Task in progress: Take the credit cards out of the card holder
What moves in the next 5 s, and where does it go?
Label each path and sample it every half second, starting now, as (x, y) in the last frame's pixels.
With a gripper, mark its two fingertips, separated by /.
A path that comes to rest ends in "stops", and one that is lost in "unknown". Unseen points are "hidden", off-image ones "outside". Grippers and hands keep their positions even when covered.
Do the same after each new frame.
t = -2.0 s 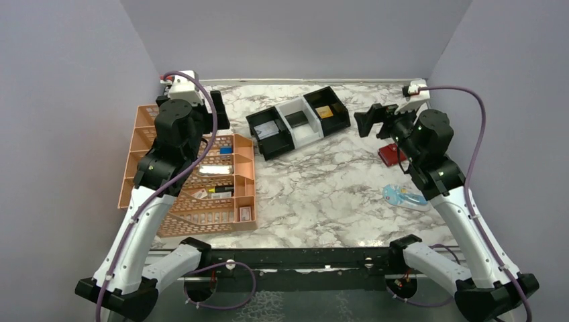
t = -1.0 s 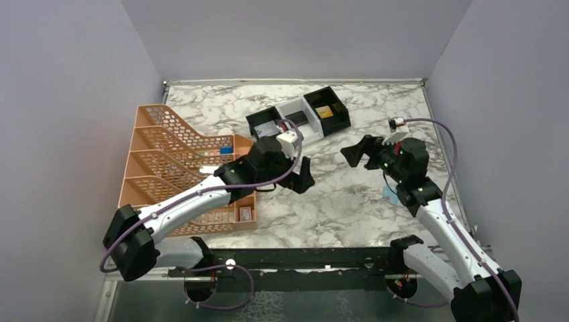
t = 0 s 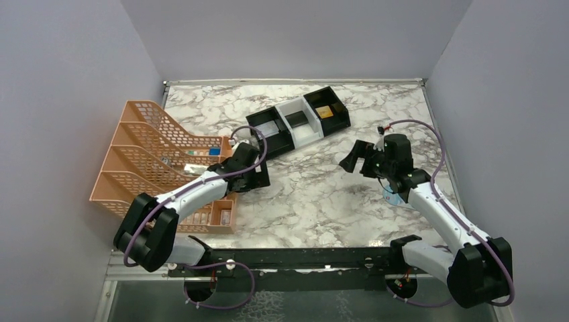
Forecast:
black and white three-compartment tray: (299, 122) (299, 122) (299, 122) (299, 122) (299, 122) (299, 123) (301, 126) (307, 138) (312, 149) stops
robot's left gripper: (243, 186)/(267, 181) (232, 184)/(256, 180) (244, 169)/(266, 165) (249, 160)/(271, 154) (238, 158)/(262, 154) (232, 160)/(257, 159) (230, 168)/(255, 167) (231, 168)/(255, 168) (240, 173)/(263, 172) stops
robot's right gripper: (342, 163)/(362, 168) (364, 165)/(387, 175) (343, 151)/(364, 156) (311, 123)/(326, 120) (310, 119)/(324, 114) (311, 121)/(323, 117) (317, 132)/(322, 130) (325, 149)/(329, 148) (325, 162)/(332, 162) (345, 141)/(365, 145) (378, 151)/(390, 162)

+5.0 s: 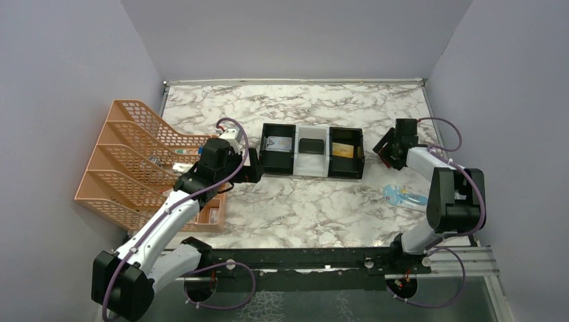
red card holder: (395, 154) (396, 152) (393, 147) (390, 145) (362, 158) (324, 202) (312, 226) stops
robot's left gripper: (241, 168)/(264, 170) (240, 168)/(263, 169) (240, 168)/(263, 169) (240, 169)/(264, 170) (242, 169)/(265, 169) (250, 174)/(271, 174) (270, 192)/(291, 197) (283, 202)/(303, 208) (297, 220)/(314, 228) (309, 227)/(317, 234) (308, 229)/(312, 232)
robot's right gripper: (378, 151)/(390, 162) (388, 146)/(399, 157) (394, 151)/(398, 156) (393, 152)/(394, 152) (372, 158)/(372, 158) (328, 208)/(328, 208) (320, 204)/(331, 205) (329, 186)/(342, 188) (333, 177)/(345, 177) (327, 199)/(336, 200) (323, 218)/(330, 218)

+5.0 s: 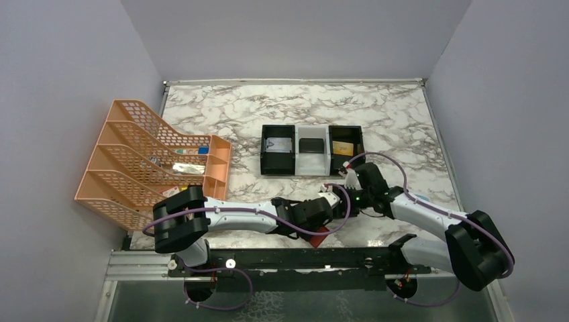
robot's left gripper: (308, 228)/(313, 233) (308, 228)/(311, 230) (305, 224)/(307, 225) (296, 218)/(304, 223) (288, 219)/(305, 224) (284, 215)/(310, 216) (293, 213)/(318, 213) (292, 219)/(306, 220) (291, 220)/(298, 220) (295, 216)/(295, 216) (296, 211)/(296, 211)
robot's right gripper: (323, 217)/(330, 217) (320, 226)/(323, 226) (320, 225)/(321, 225) (322, 225)/(322, 225) (323, 225)/(324, 225) (325, 224)/(325, 225) (325, 223)/(325, 224) (326, 221)/(326, 221) (326, 220)/(327, 221) (326, 219)/(327, 219) (321, 209)/(328, 209)

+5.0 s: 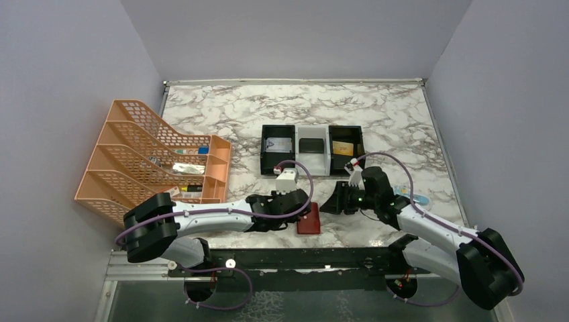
red card holder: (309, 219) (307, 219) (307, 218) (311, 214) (314, 211) (317, 210) (308, 213) stops
robot's left gripper: (296, 211)/(296, 211) (285, 217)/(293, 218) (294, 215)/(294, 215) (305, 205)/(305, 205) (319, 201)/(319, 201) (308, 203)/(308, 203) (278, 215)/(278, 215) stops
robot's right gripper: (321, 209)/(328, 209) (320, 212)/(326, 212) (319, 211)/(326, 212) (318, 210)/(324, 211) (328, 186)/(337, 188) (324, 193)/(332, 193) (316, 202)/(322, 202) (315, 206)/(321, 206) (313, 211)/(319, 211) (311, 211)/(316, 211) (291, 214)/(296, 213)

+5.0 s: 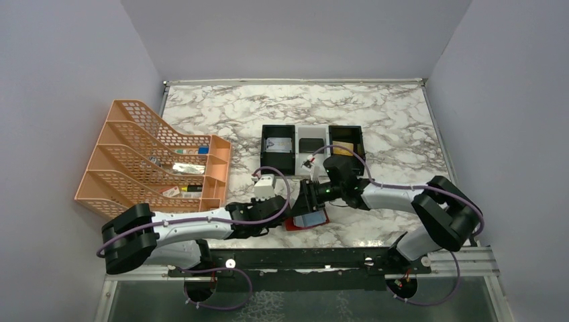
robot's left gripper: (278, 215)/(278, 215) (268, 214)/(286, 212) (267, 210)/(285, 209) (276, 211)/(287, 210) (278, 212)/(288, 211) (279, 212)/(287, 212) (282, 211)/(287, 211) (282, 211)/(287, 211) (284, 211)/(288, 211) (282, 209)/(291, 209) (279, 206)/(299, 206)
robot's right gripper: (290, 214)/(295, 214) (291, 215)/(297, 216) (297, 208)/(300, 209) (316, 198)/(322, 198) (319, 206)/(326, 206) (317, 209)/(323, 209) (317, 210)/(322, 210) (314, 207)/(320, 207) (301, 206)/(306, 206) (295, 212)/(300, 212) (314, 192)/(330, 194)

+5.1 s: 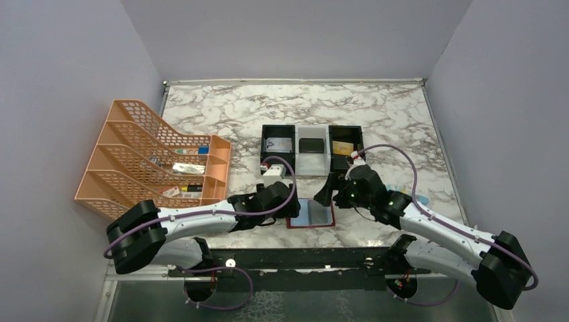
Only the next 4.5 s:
robot's left gripper: (280, 206)/(300, 206) (282, 211)/(295, 212) (285, 211)/(293, 212) (284, 212)/(293, 213) (284, 212)/(292, 213) (284, 212)/(291, 213) (282, 209)/(294, 210) (268, 210)/(285, 209) (281, 205)/(299, 205) (295, 212)/(308, 212)
robot's right gripper: (316, 196)/(332, 198) (315, 211)/(325, 213) (314, 211)/(325, 212) (315, 211)/(325, 211) (313, 211)/(321, 211) (310, 211)/(318, 211) (301, 209)/(308, 209) (295, 214)/(302, 215) (309, 193)/(319, 194) (317, 201)/(327, 202)

